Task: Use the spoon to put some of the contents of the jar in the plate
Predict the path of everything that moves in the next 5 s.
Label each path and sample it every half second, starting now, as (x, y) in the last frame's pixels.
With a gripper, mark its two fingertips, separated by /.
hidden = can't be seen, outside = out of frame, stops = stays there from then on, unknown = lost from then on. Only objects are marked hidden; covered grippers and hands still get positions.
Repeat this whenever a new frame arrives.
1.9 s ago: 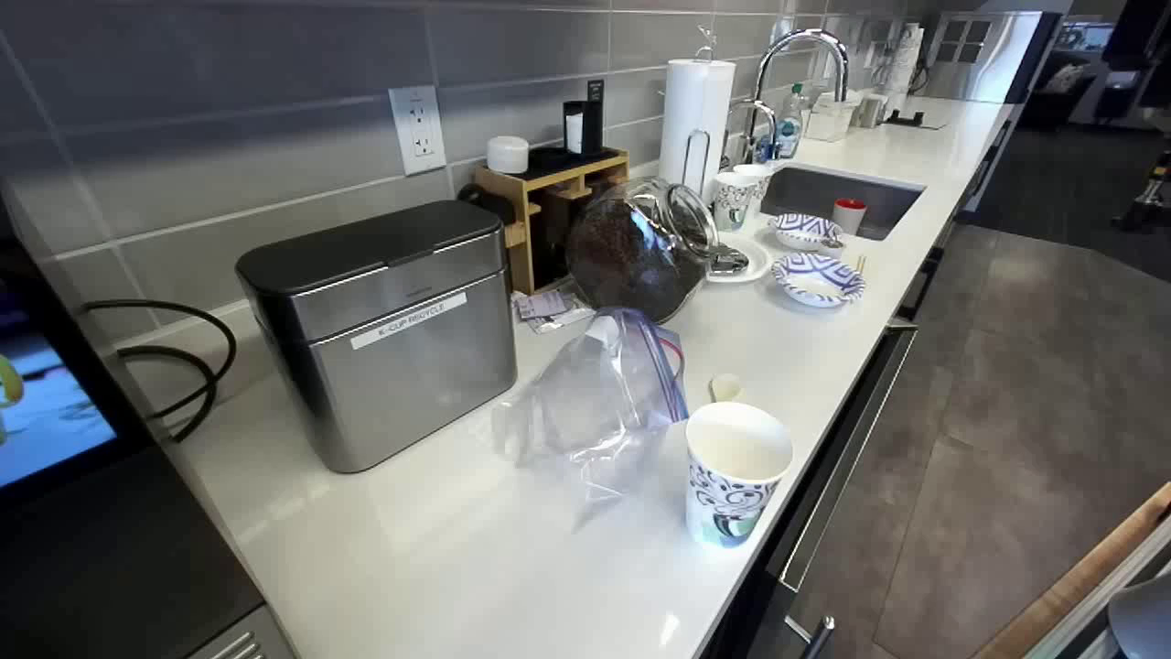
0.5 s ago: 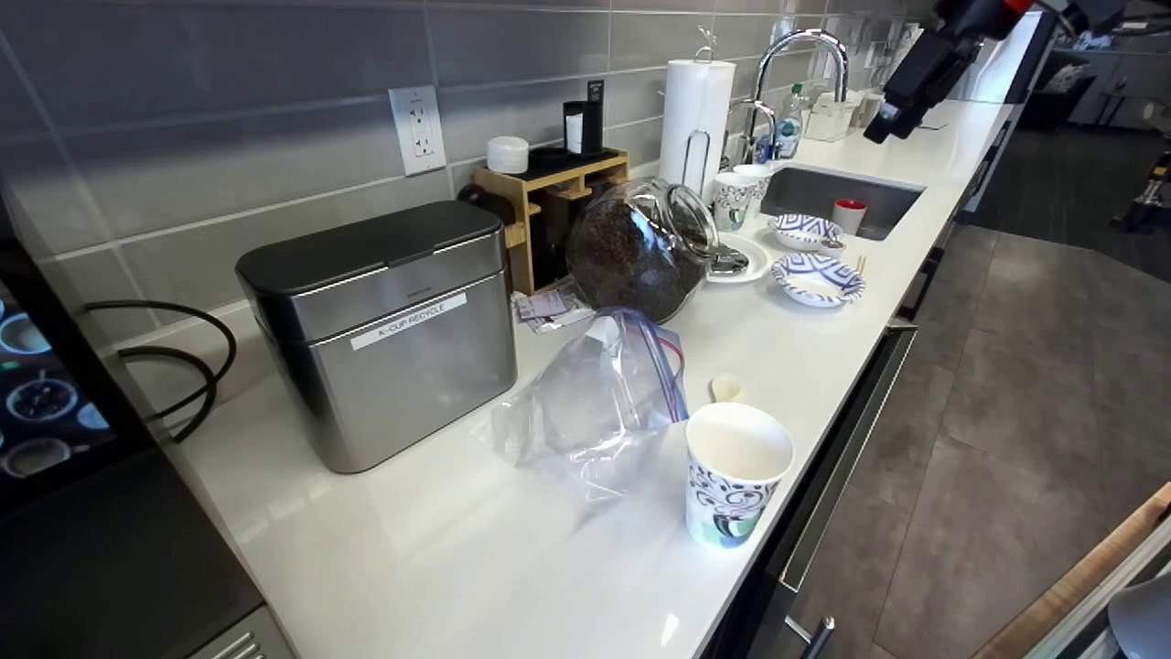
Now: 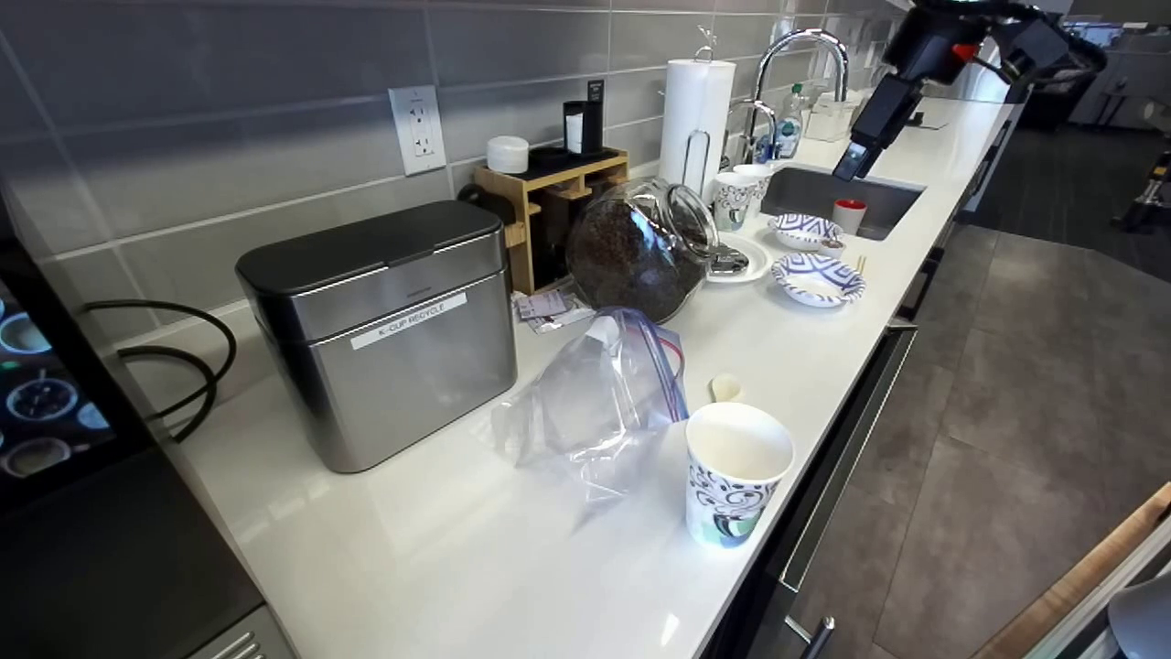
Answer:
gripper: (852, 176)/(840, 179) (845, 188)/(833, 194) (811, 211)/(799, 223) (785, 227)/(777, 240) (767, 236)/(763, 245) (762, 246)/(760, 252) (762, 248)/(762, 246) (763, 254)/(769, 243) (753, 256)/(760, 238) (741, 255)/(748, 230) (729, 262)/(732, 240)

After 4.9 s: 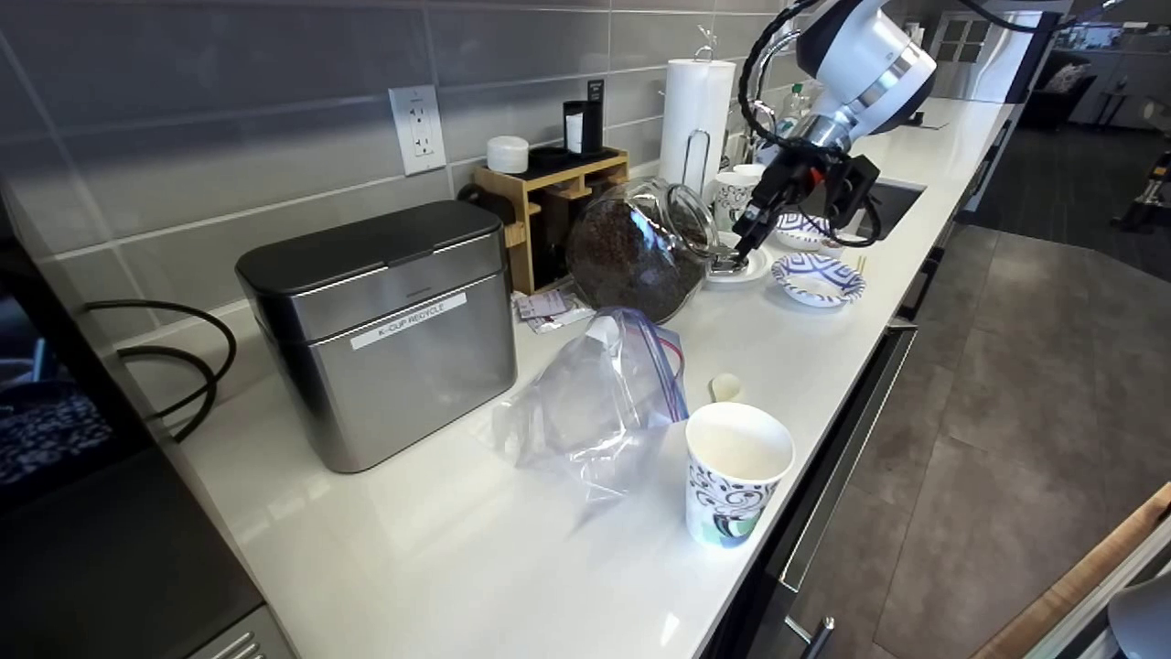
metal scoop spoon: (692, 243) (692, 243) (692, 243) (694, 233) (703, 211) (710, 201) (726, 198) (727, 205) (712, 220) (699, 234) (689, 240)
gripper: (732, 260)/(737, 235) (724, 261)/(725, 250) (724, 254)/(724, 253) (724, 252)/(724, 251) (735, 219)/(735, 218) (742, 211)/(742, 210) (763, 198)/(763, 196) (759, 204)/(758, 202) (747, 224)/(746, 222) (732, 228)/(732, 226) (724, 235)/(723, 234)

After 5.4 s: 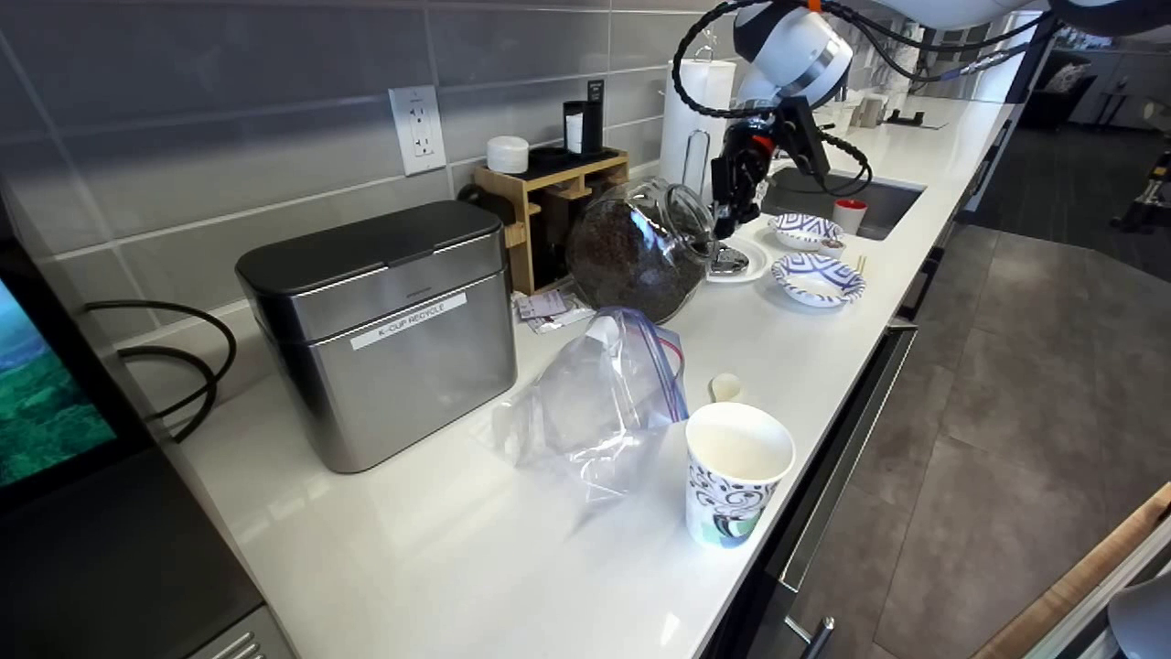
metal scoop spoon: (686, 240) (683, 237) (681, 235) (686, 231) (693, 227) (698, 224) (703, 220) (750, 207) (801, 215) (838, 221) (839, 222)
gripper: (722, 236)/(721, 235) (716, 232)/(715, 231) (712, 228)/(711, 227) (713, 228)/(713, 226) (722, 225)/(722, 224) (727, 228)/(727, 226) (735, 219)/(734, 218) (789, 201)/(789, 200) (844, 213)/(844, 212) (880, 216)/(881, 214) (882, 218)/(883, 217)

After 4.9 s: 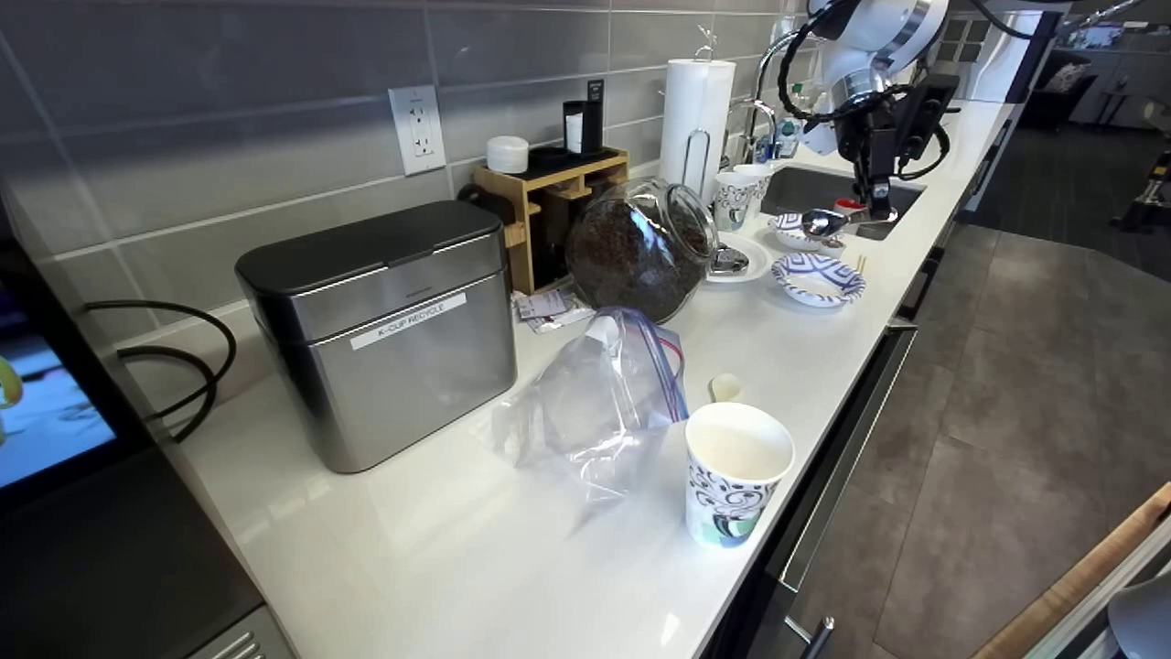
metal scoop spoon: (838, 221) (849, 225) (860, 228) (861, 229) (859, 229) (858, 229) (860, 231) (861, 232) (853, 222) (850, 215) (849, 209)
gripper: (879, 217)/(880, 216) (905, 227)/(906, 226) (896, 221)/(897, 221) (881, 212)/(881, 212) (884, 211)/(885, 211) (892, 215)/(893, 215) (894, 219)/(895, 220) (898, 217)/(898, 218) (888, 209)/(888, 210) (885, 204)/(886, 205) (885, 200)/(885, 202)

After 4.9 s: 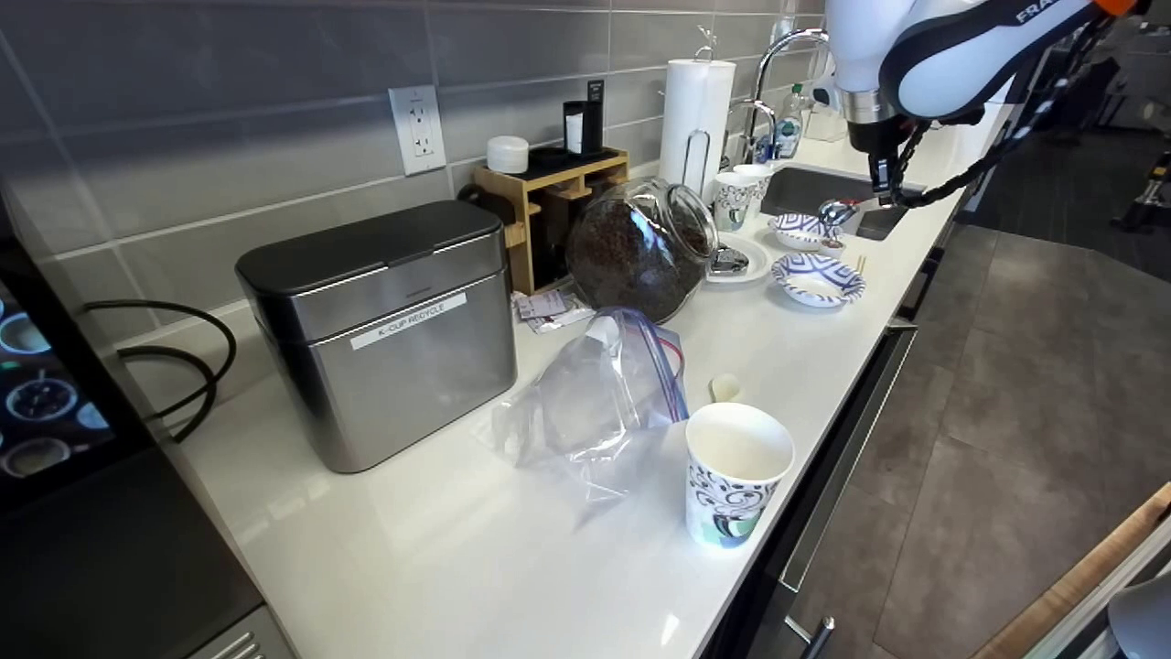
metal scoop spoon: (849, 209) (849, 211) (849, 214) (832, 203) (813, 190) (794, 177) (785, 176) (764, 179) (737, 192) (710, 211) (699, 225)
gripper: (885, 200)/(885, 201) (884, 201)/(884, 202) (885, 204)/(885, 205) (883, 212)/(883, 213) (862, 200)/(862, 200) (828, 183)/(828, 183) (818, 184)/(818, 183) (802, 187)/(803, 186) (771, 200)/(772, 199) (744, 215)/(744, 214) (730, 228)/(730, 227)

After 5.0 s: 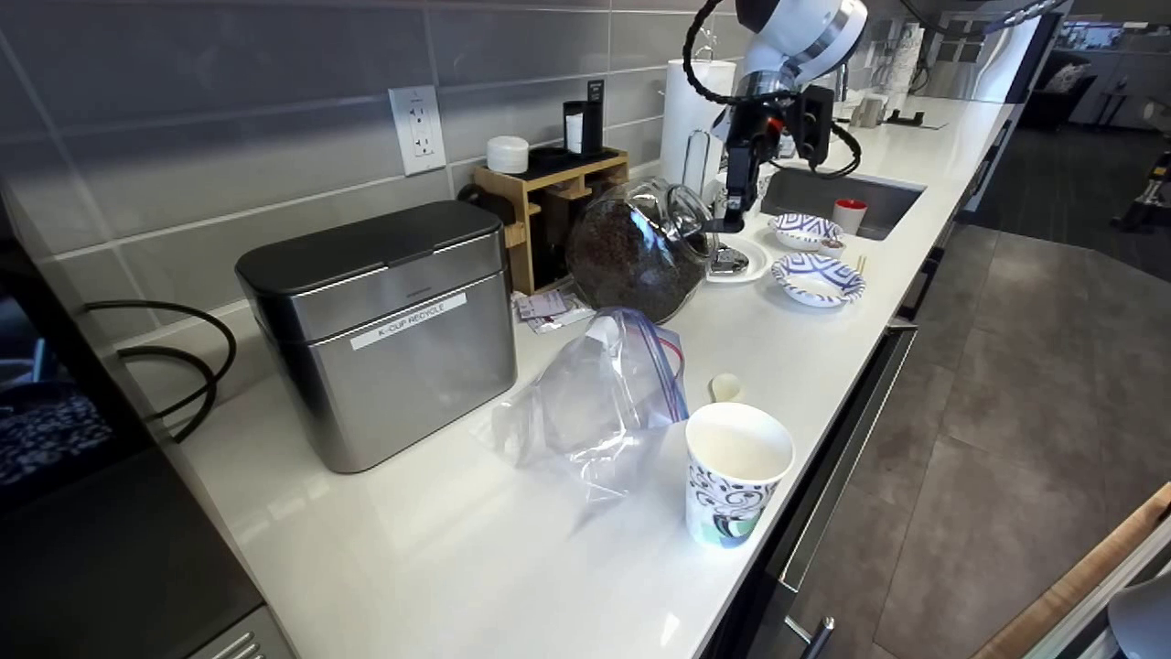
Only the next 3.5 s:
gripper: (730, 228)/(730, 227) (725, 239)/(725, 238) (716, 241)/(714, 239) (732, 235)/(726, 218) (760, 213)/(755, 193) (767, 175)/(763, 164) (769, 160)/(760, 153) (785, 158)/(776, 155)

